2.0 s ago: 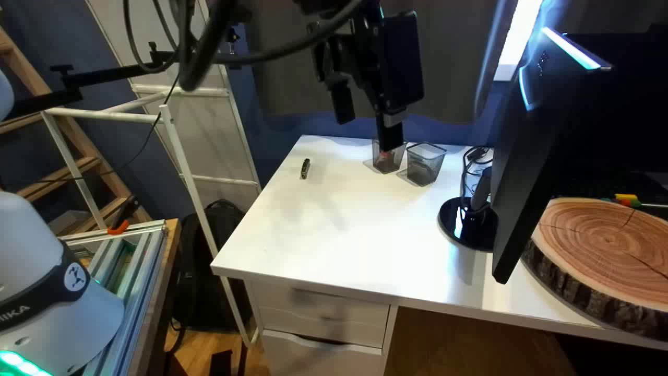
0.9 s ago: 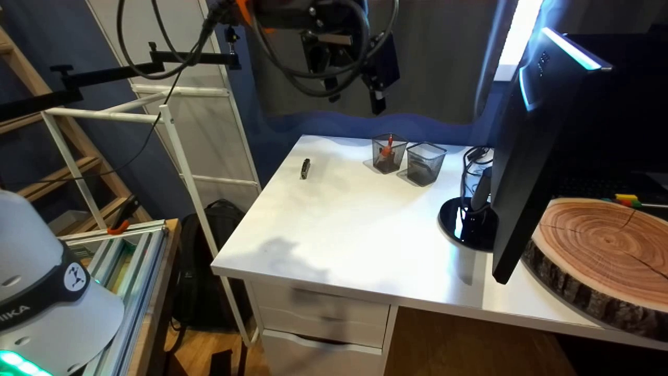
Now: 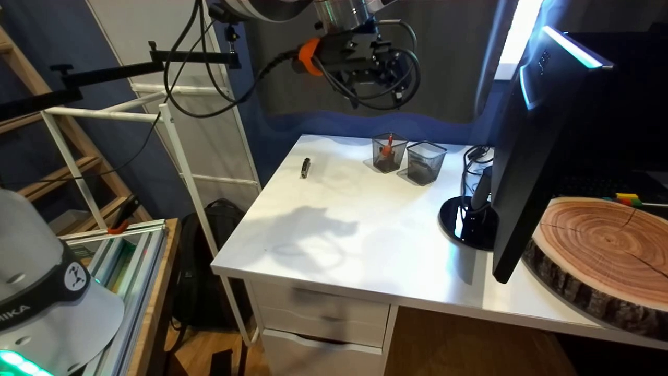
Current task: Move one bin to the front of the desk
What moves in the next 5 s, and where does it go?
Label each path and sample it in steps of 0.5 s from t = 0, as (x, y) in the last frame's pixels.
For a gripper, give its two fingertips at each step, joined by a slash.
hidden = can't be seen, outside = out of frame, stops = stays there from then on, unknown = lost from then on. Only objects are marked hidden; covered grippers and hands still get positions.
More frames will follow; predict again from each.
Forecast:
gripper: (398, 107)/(360, 107) (400, 120)/(368, 114) (431, 138)/(399, 130) (426, 134)/(395, 125) (413, 139)/(388, 127) (398, 144)/(377, 133) (396, 148)/(379, 135) (398, 154)/(387, 142) (403, 156)/(392, 144) (404, 155)/(397, 146) (401, 151)/(400, 150)

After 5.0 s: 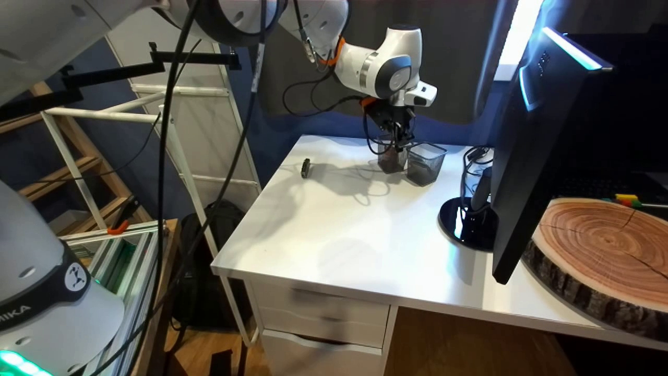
mesh bin with red items: (392, 156) (390, 152) (388, 149) (383, 160) (374, 202) (404, 244) (435, 286) (432, 291) (414, 292) (418, 296) (390, 284)
gripper: (401, 151)/(400, 150) (396, 141)/(395, 140) (398, 125)/(397, 124) (400, 148)/(398, 147) (395, 196)/(393, 194) (442, 273)/(438, 270) (481, 298)/(477, 294) (472, 297)/(468, 294) (453, 299)/(449, 296) (456, 302)/(452, 300) (421, 293)/(418, 290)

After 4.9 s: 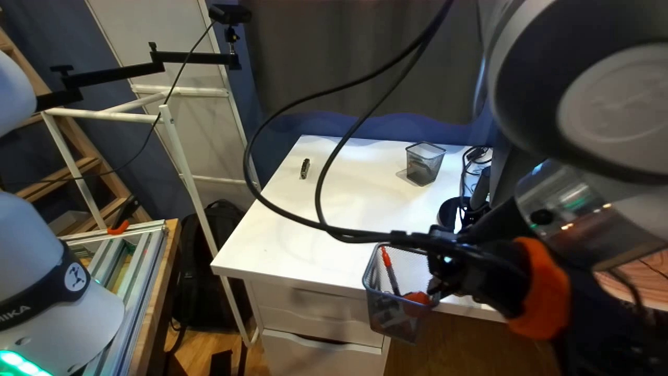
mesh bin with red items: (399, 291) (337, 237) (323, 216) (331, 212) (323, 218) (315, 224) (325, 227) (339, 231) (335, 237) stops
gripper: (437, 298)/(433, 295) (361, 245)/(359, 243) (346, 221)/(344, 219) (349, 205)/(347, 203) (328, 222)/(325, 221) (323, 223)/(320, 221) (347, 221)/(345, 219) (363, 226)/(360, 225) (358, 231)/(356, 230) (359, 231)/(355, 230) (367, 233)/(343, 222)

